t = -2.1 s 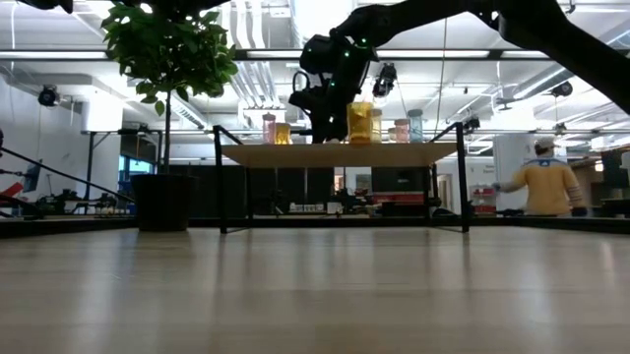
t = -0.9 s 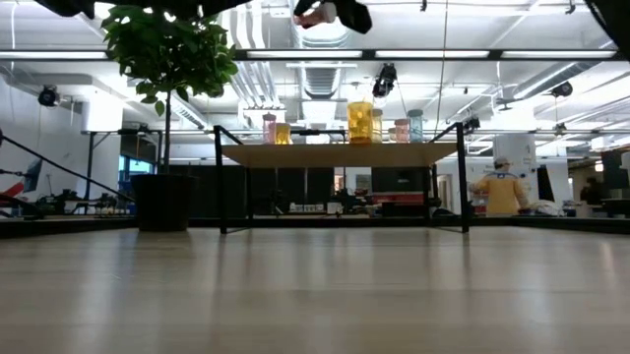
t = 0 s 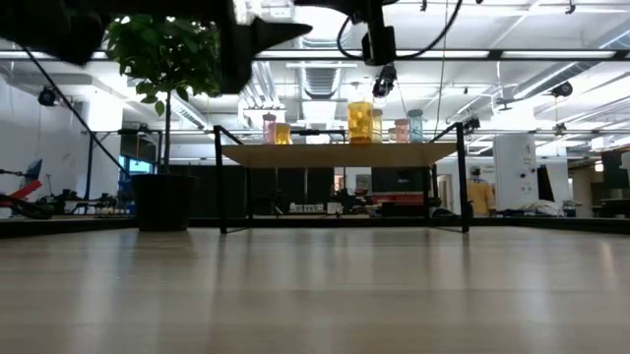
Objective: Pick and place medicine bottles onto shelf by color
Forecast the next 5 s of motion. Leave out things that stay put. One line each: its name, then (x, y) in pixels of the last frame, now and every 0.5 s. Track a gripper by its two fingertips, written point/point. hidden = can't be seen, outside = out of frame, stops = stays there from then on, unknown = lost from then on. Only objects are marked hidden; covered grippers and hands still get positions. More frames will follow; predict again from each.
pink medicine bottle: hidden hidden hidden hidden hidden (297, 54) (300, 113) (300, 127) stops
robot's left gripper: outside/(308, 24) outside/(326, 15) outside outside outside (299, 43)/(308, 42) (303, 112)/(311, 111) (299, 115)/(308, 115) (299, 119)/(308, 119) (299, 119)/(311, 119) (296, 119)/(313, 118)
robot's right gripper: outside/(293, 8) outside/(297, 8) outside/(296, 14) outside/(298, 22) outside/(336, 12) outside outside/(367, 8) outside/(367, 8) outside/(367, 8) outside/(368, 10) outside/(369, 16)

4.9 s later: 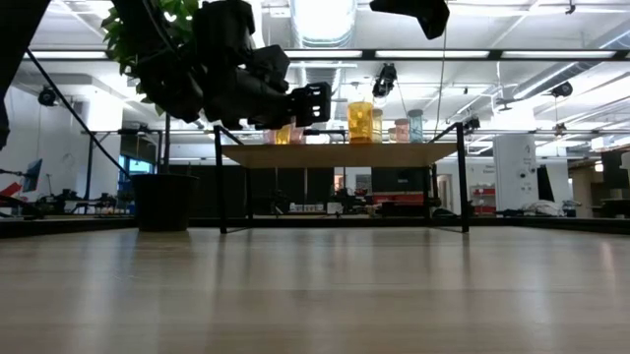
robot's left gripper: (296, 119)/(314, 117) (294, 116)/(312, 115) (292, 103)/(309, 102) (289, 69)/(306, 65) outside outside outside outside/(278, 4) outside/(278, 3) outside outside
robot's right gripper: outside/(369, 16) outside/(370, 17) outside/(370, 18) (380, 21)/(380, 38) (386, 67)/(383, 67) (387, 121)/(386, 120) (359, 130)/(359, 130) (350, 125)/(350, 125) (351, 90)/(351, 90) (363, 31)/(363, 31) (383, 12)/(383, 12)

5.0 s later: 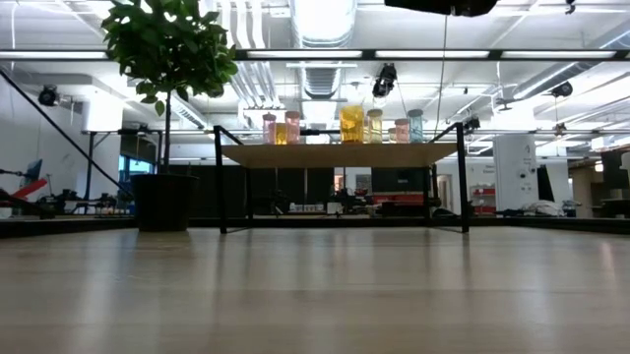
light blue medicine bottle: hidden hidden hidden hidden hidden hidden hidden (316, 46) (313, 91) (311, 126) (310, 120)
robot's left gripper: outside outside outside outside outside outside outside (311, 67)/(316, 61) (301, 96)/(305, 92) (303, 123)/(307, 120) (303, 131)/(308, 127)
robot's right gripper: (383, 12)/(383, 12) (379, 15)/(379, 15) (379, 15)/(379, 15) (379, 15)/(379, 15) (379, 15)/(379, 15) (381, 22)/(381, 22) (406, 21)/(406, 21) (402, 29)/(402, 29) (401, 30)/(401, 30) stops

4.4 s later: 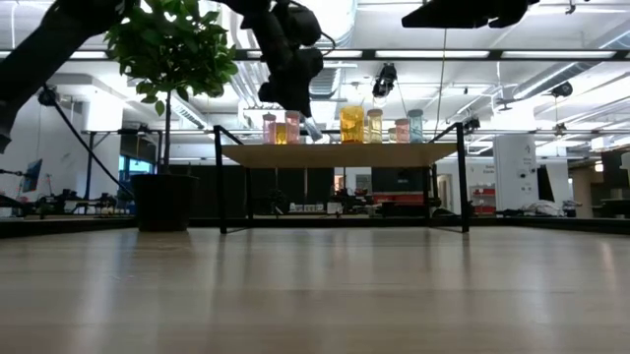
light blue medicine bottle: (311, 127) (310, 122) (309, 116) (284, 88) (250, 81) (238, 106) (241, 124) (242, 126) (243, 126) (241, 129) (226, 163)
potted plant: (169, 114) (169, 114) (169, 114) (167, 114) (159, 113) (156, 114) (157, 114) stops
robot's left gripper: (302, 120)/(307, 116) (303, 131)/(308, 127) (299, 126)/(304, 122) (279, 82)/(283, 77) (241, 60)/(246, 54) (232, 104)/(238, 100) (233, 117)/(239, 114) (233, 117)/(239, 114) (234, 117)/(241, 114) (232, 122)/(240, 119) (233, 123)/(246, 118)

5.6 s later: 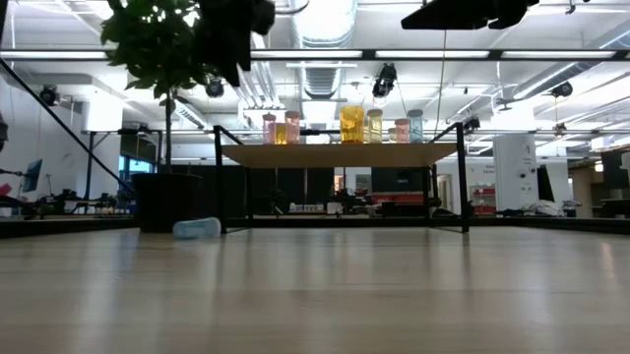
light blue medicine bottle: (197, 228) (196, 229) (196, 229) (196, 229) (199, 227) (223, 191) (291, 50) (300, 13) (300, 17) (300, 18) (311, 19)
robot's left gripper: (237, 87)/(245, 74) (241, 105)/(252, 85) (181, 198)/(199, 204) (192, 215)/(211, 221) (189, 232)/(199, 235) (205, 218)/(212, 219) (292, 36)/(296, 32) (301, 15)/(306, 10) (299, 19)/(305, 15) stops
robot's right gripper: (400, 35)/(400, 35) (400, 35)/(400, 35) (400, 35)/(400, 35) (400, 34)/(400, 34) (400, 34)/(400, 34) (400, 34)/(400, 34) outside outside/(332, 2) outside/(305, 10) outside/(304, 4) outside/(305, 8)

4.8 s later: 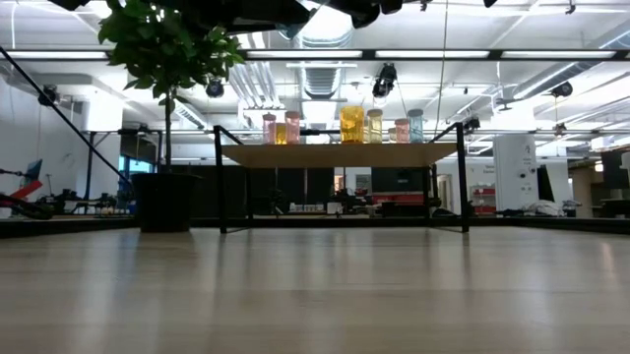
light blue medicine bottle: (300, 18) (327, 20) (319, 52) (316, 109) (316, 135) stops
robot's left gripper: (299, 20)/(305, 16) (289, 14)/(302, 5) outside outside outside outside outside outside outside stops
robot's right gripper: outside/(304, 5) (320, 8)/(316, 17) (320, 35)/(321, 39) (314, 110)/(317, 110) (313, 134)/(316, 135) (312, 137)/(317, 138) (316, 98)/(323, 102) outside (582, 8)/(548, 47) outside outside

